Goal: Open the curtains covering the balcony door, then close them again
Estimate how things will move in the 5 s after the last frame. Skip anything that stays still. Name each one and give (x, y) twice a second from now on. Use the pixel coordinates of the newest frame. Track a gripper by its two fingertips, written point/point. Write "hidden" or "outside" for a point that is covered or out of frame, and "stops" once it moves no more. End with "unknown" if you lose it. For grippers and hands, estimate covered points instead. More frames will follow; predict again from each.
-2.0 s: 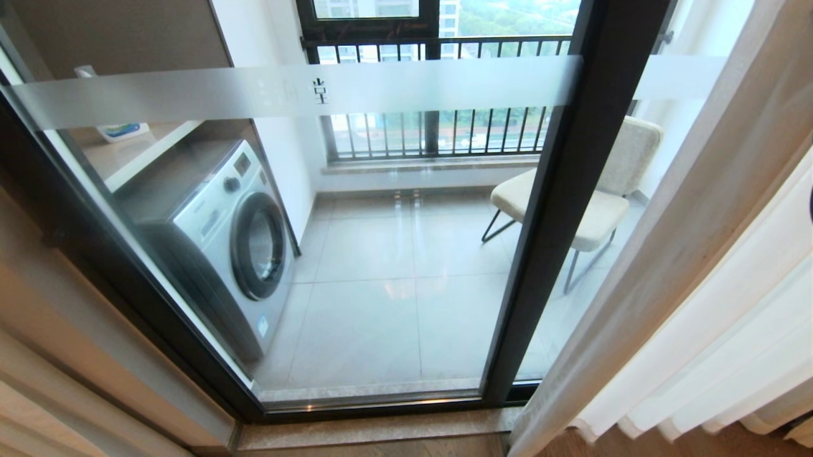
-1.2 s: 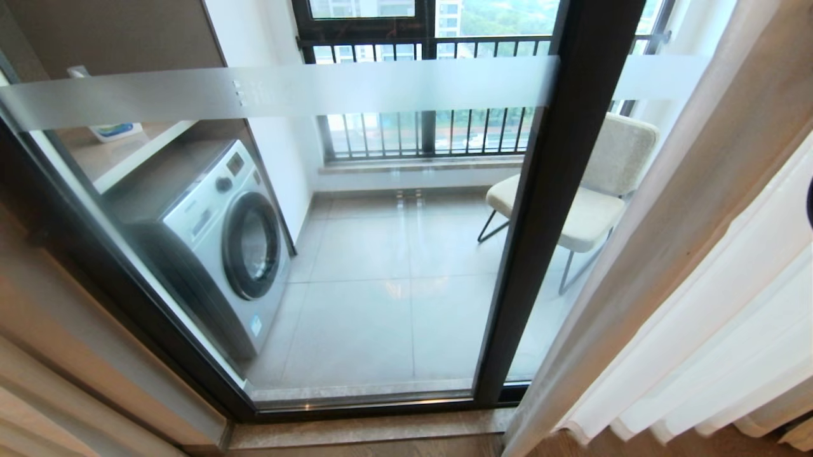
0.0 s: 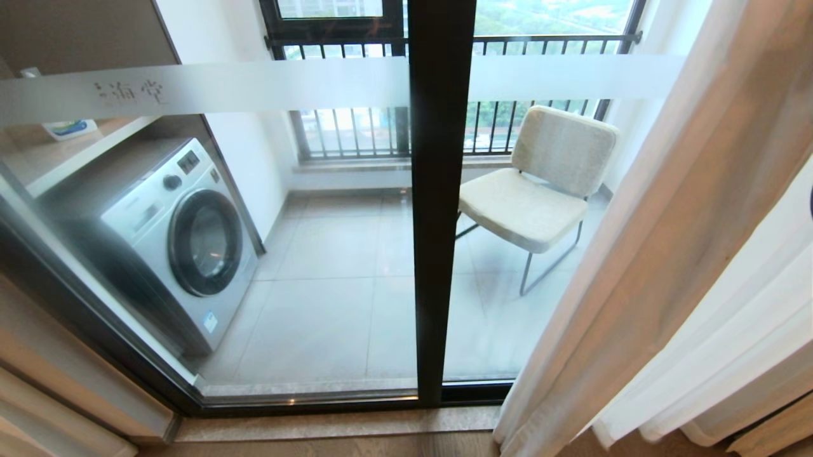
beige curtain with white sheer layer: (692, 264) (691, 260) (683, 255) (676, 251) (676, 252) (677, 253) (680, 251) (675, 248) (675, 249) (686, 253) (699, 260)

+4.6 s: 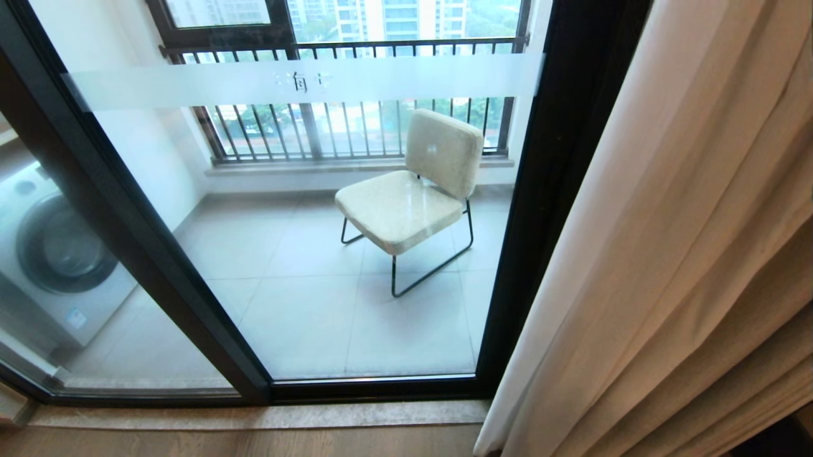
beige curtain with white sheer layer: (689, 254) (701, 262) (714, 269) (727, 282) (722, 276) (706, 261) (696, 253) stops

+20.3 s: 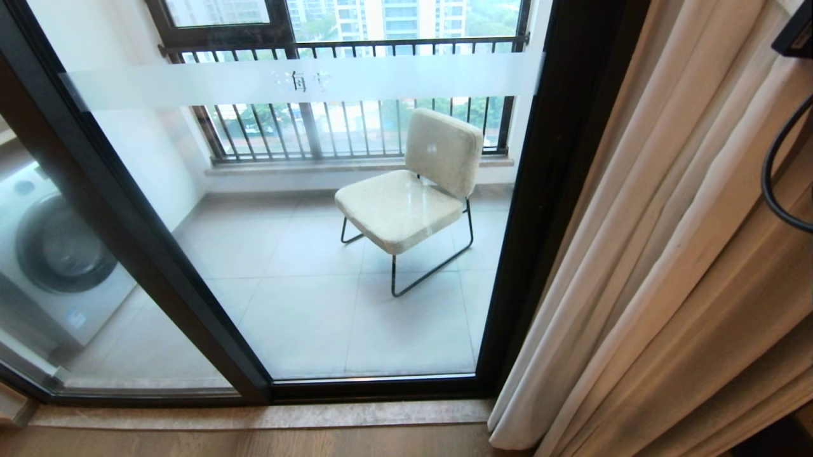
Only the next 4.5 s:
beige curtain with white sheer layer: (694, 255) (696, 257) (705, 265) (709, 269) (705, 267) (690, 263) (684, 259) (682, 255) stops
right gripper: (760, 19)/(776, 9) (762, 19)/(778, 9) (757, 19)/(773, 9) (742, 19)/(759, 9) (722, 22)/(738, 11) (698, 20)/(714, 10) (686, 18)/(703, 8) (675, 18)/(692, 8) (666, 22)/(682, 11) (666, 22)/(682, 11)

